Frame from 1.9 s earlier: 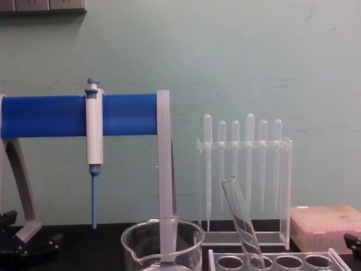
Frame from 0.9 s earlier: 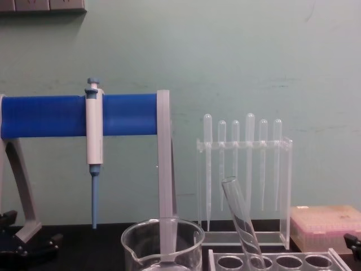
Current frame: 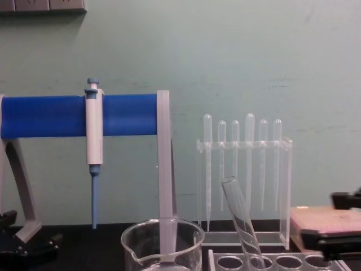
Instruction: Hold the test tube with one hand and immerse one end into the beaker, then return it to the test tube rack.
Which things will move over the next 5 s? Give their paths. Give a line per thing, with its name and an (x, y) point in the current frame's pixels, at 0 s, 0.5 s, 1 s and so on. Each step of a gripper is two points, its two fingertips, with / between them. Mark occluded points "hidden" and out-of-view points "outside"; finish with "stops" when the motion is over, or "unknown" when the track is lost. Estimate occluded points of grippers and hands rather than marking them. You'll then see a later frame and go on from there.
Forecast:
glass test tube with clear liquid: (249, 240) (249, 240) (249, 240) (254, 220) (262, 188) (269, 157) (268, 153) stops
robot's right gripper: (309, 241)/(337, 202) (244, 242)/(271, 203) (222, 242)/(249, 204) (219, 234)/(235, 211) (239, 200)/(247, 193) (262, 114)/(270, 111) (260, 111)/(268, 110) stops

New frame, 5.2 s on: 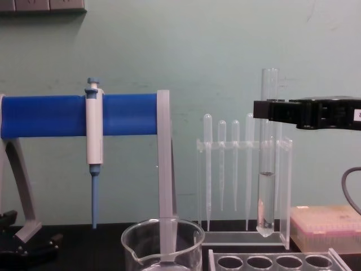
glass test tube with clear liquid: (268, 153) (268, 153) (268, 153) (265, 151) (258, 145) (239, 141) (175, 148) (164, 203) (162, 228) stops
robot's right gripper: (260, 111)/(269, 109) (260, 111)/(269, 109) (260, 111)/(269, 109) (260, 111)/(269, 109) (260, 111)/(269, 109) (227, 91)/(236, 90) (167, 110)/(176, 108) (153, 172)/(162, 167) (151, 201)/(160, 195) stops

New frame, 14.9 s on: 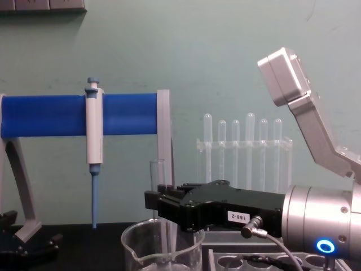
glass test tube with clear liquid: (162, 230) (162, 198) (162, 166) (176, 139) (241, 132) (258, 171) (254, 199) (256, 213) (252, 232) (252, 237) (252, 237)
robot's right gripper: (151, 199)/(160, 194) (151, 199)/(160, 194) (148, 178)/(157, 173) (158, 84)/(168, 81) (236, 75)/(246, 72) (251, 136)/(260, 132) (240, 157)/(248, 153) (242, 177)/(251, 173) (237, 206)/(245, 200) (233, 222)/(254, 204) (311, 240)/(347, 213)

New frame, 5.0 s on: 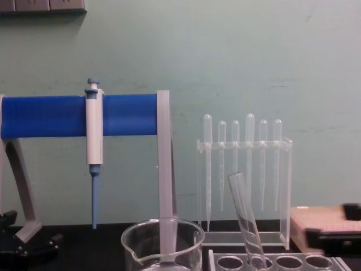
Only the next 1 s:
robot's right gripper: (311, 240)/(347, 213) outside outside

